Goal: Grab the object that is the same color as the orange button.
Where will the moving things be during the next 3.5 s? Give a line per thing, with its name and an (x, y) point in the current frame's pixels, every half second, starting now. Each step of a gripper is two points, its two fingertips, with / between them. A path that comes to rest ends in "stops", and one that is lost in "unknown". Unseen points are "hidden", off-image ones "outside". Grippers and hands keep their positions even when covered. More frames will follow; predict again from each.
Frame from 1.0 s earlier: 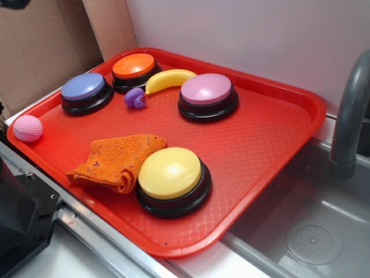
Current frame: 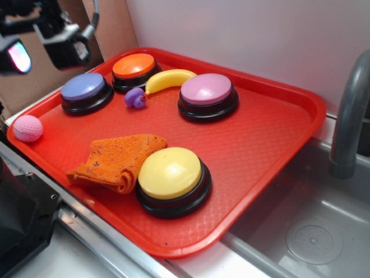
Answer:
orange knitted cloth: (116, 163) (116, 163) (116, 166) (117, 162) (117, 158) (117, 155) (99, 104) (81, 54)
robot's right gripper: (33, 78)/(79, 71) (77, 147)/(122, 141) (93, 166)/(137, 161) (99, 164)/(135, 160) (109, 158)/(134, 156) (118, 146)/(134, 146) (112, 107)/(123, 109) (88, 16)/(97, 20)

